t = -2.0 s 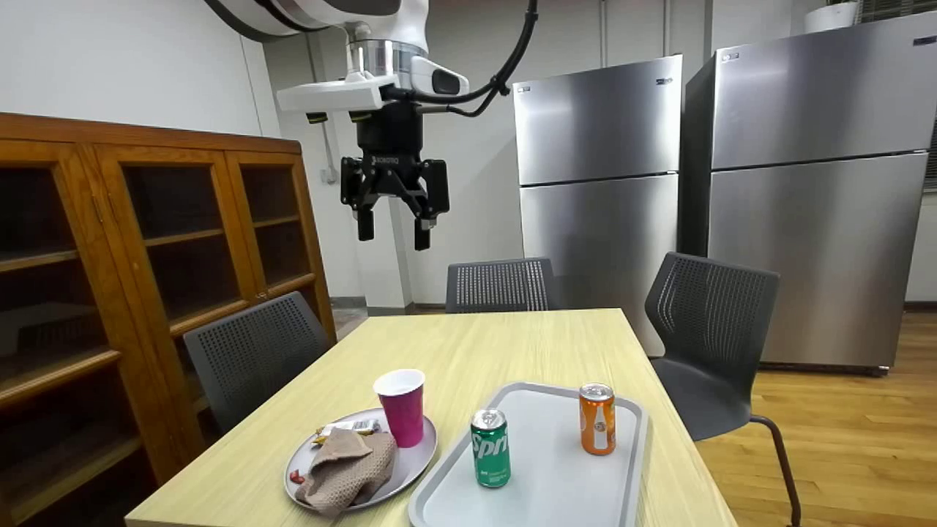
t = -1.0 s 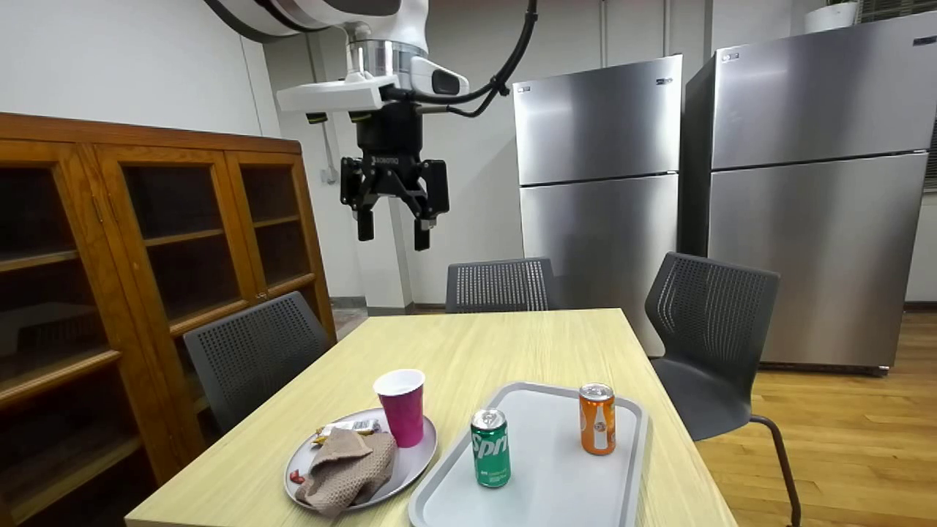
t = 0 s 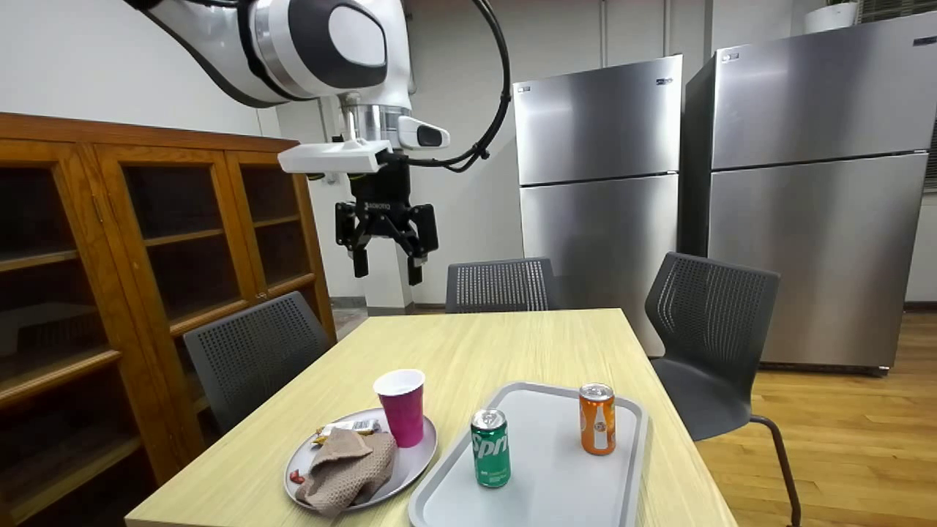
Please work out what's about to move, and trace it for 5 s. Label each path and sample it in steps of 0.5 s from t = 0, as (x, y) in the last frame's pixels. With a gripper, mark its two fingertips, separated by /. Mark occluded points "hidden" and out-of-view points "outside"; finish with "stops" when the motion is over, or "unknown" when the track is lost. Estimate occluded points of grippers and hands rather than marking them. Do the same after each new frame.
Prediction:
gripper: (417, 283)/(365, 278) (429, 303)/(381, 298) (440, 328)/(395, 325) (442, 351)/(398, 348) (443, 351)/(398, 347) (443, 353)/(398, 349) (443, 367)/(399, 364) (439, 379)/(397, 374) (439, 388)/(398, 383) (439, 396)/(398, 392) (439, 395)/(400, 391)

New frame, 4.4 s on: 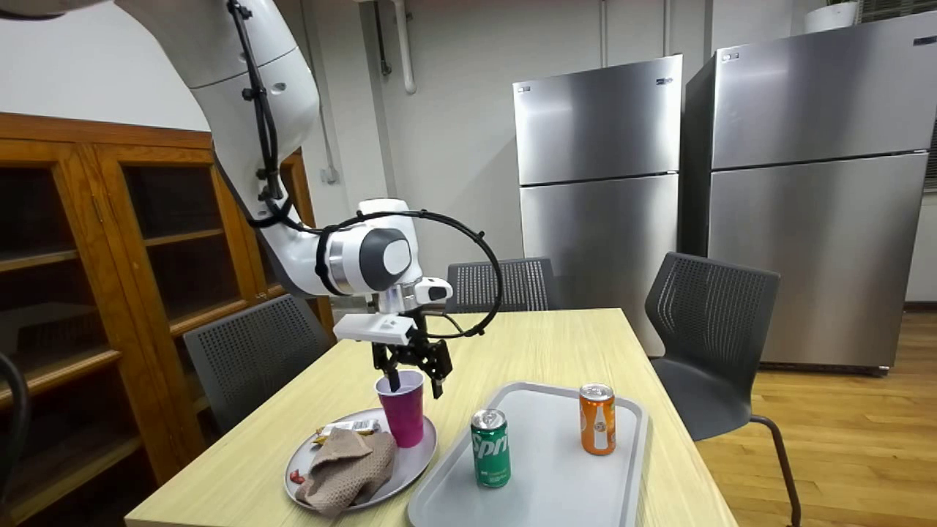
magenta plastic cup: (401, 407) (401, 407) (402, 407) (403, 407) (403, 406) (407, 398) (412, 377) (416, 361) (418, 364) (419, 371) (419, 375)
gripper: (438, 395)/(398, 391) (440, 396)/(399, 391) (432, 398)/(410, 396) (422, 397)/(421, 397) (422, 396)/(421, 396) (424, 390)/(423, 390) (429, 367)/(428, 367) (434, 352)/(433, 352) (435, 356)/(434, 356) (435, 365)/(434, 365) (439, 371)/(427, 368)

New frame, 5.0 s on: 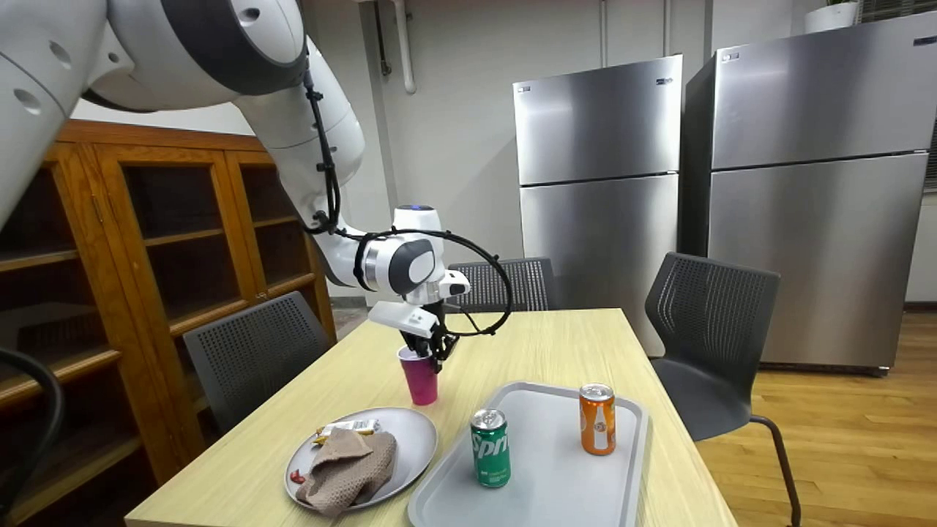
gripper: (439, 371)/(427, 368) (445, 368)/(414, 361) (447, 345)/(409, 340) (444, 345)/(403, 343) (444, 347)/(404, 345) (442, 348)/(402, 346) (421, 342)/(381, 340) (401, 351)/(362, 348) (383, 369)/(349, 359) stops

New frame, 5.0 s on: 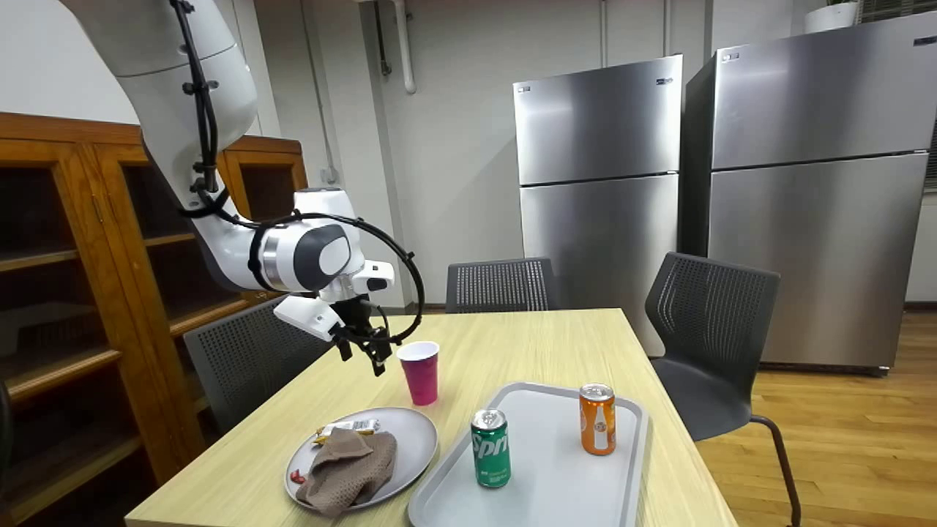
gripper: (381, 371)/(349, 359) (381, 371)/(349, 359) (381, 371)/(349, 359) (388, 377)/(359, 363) (383, 384)/(359, 367) (371, 389)/(348, 371) (365, 401)/(343, 383) (362, 413)/(343, 394) (363, 418)/(345, 397) (359, 427)/(342, 406) (350, 437)/(332, 416)

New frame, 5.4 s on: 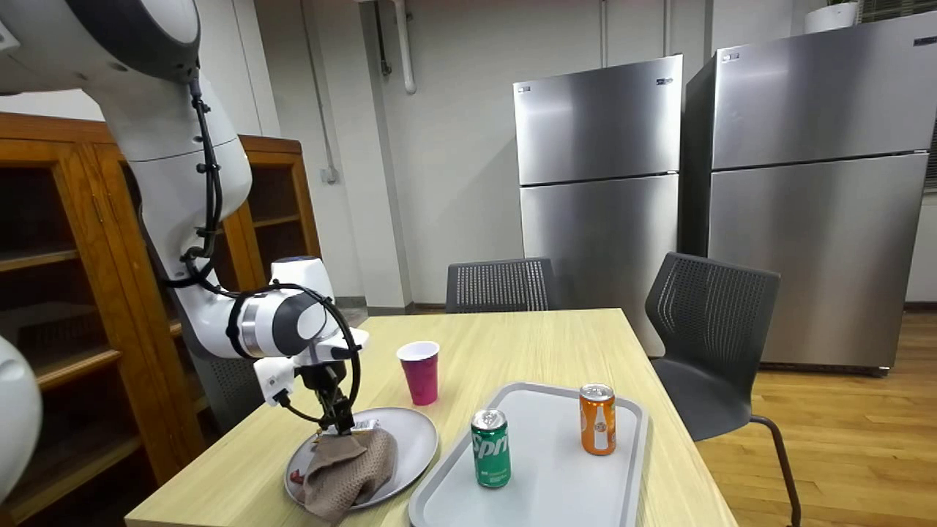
brown cloth: (347, 473) (348, 473) (348, 473) (348, 473) (348, 473) (348, 473) (348, 471) (346, 466) (344, 460) (339, 452) (334, 448)
wrapped snack bar: (347, 430) (347, 430) (347, 430) (347, 430) (347, 430) (347, 430) (344, 429) (340, 422) (335, 416) (320, 408) (311, 405)
gripper: (349, 439)/(332, 418) (359, 443)/(342, 422) (360, 445)/(343, 423) (360, 447)/(344, 425) (362, 447)/(346, 426) (361, 446)/(344, 425) (359, 446)/(347, 431) (358, 444)/(350, 434) (354, 433)/(346, 423) (332, 413)/(323, 405) (322, 411)/(312, 403)

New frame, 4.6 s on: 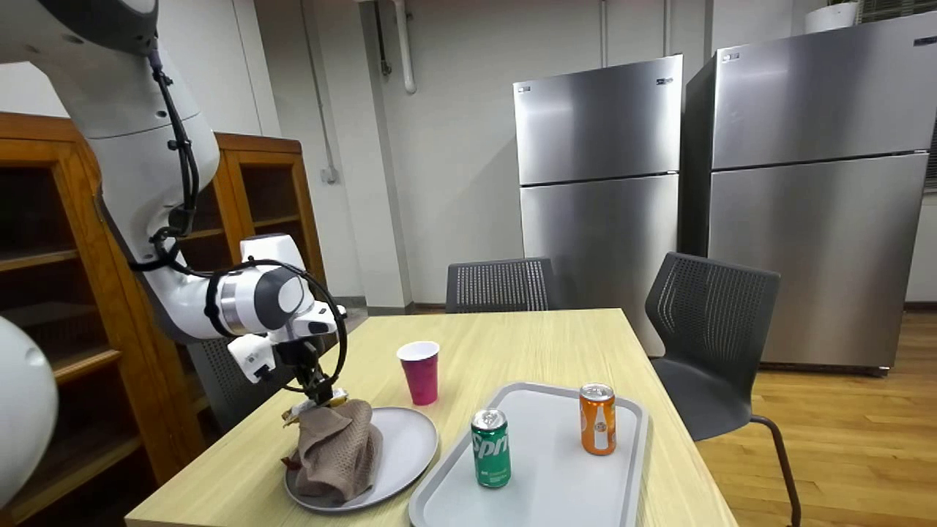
wrapped snack bar: (315, 405) (311, 406) (323, 411) (326, 418) (324, 425) (313, 430) (301, 434) (291, 437) stops
gripper: (328, 412)/(318, 404) (323, 411)/(313, 403) (336, 415)/(326, 407) (340, 424)/(330, 416) (339, 431)/(329, 423) (325, 429)/(314, 421) (311, 429)/(300, 423) (307, 437)/(295, 432) (310, 434)/(293, 427) (324, 424)/(300, 413) (340, 407)/(317, 396)

